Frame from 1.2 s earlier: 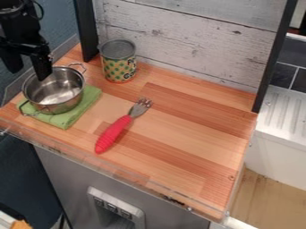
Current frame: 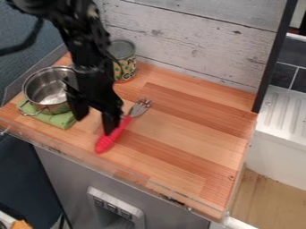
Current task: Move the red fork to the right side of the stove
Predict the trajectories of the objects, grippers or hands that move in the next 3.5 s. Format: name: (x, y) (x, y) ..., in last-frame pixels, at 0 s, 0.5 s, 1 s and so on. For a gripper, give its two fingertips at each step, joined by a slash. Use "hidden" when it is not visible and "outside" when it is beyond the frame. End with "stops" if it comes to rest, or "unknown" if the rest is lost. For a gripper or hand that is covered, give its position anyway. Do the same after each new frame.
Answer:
red-handled fork: (122, 125) (122, 125) (121, 123) (147, 111) (189, 109) (209, 118) (211, 118) (212, 118)
robot gripper: (80, 119)/(109, 134) (95, 135)/(118, 147) (99, 136)/(117, 145) (128, 124)/(145, 131) (170, 121)/(188, 128) (190, 130)/(207, 137) (186, 124)/(216, 135) (174, 105)/(211, 117)

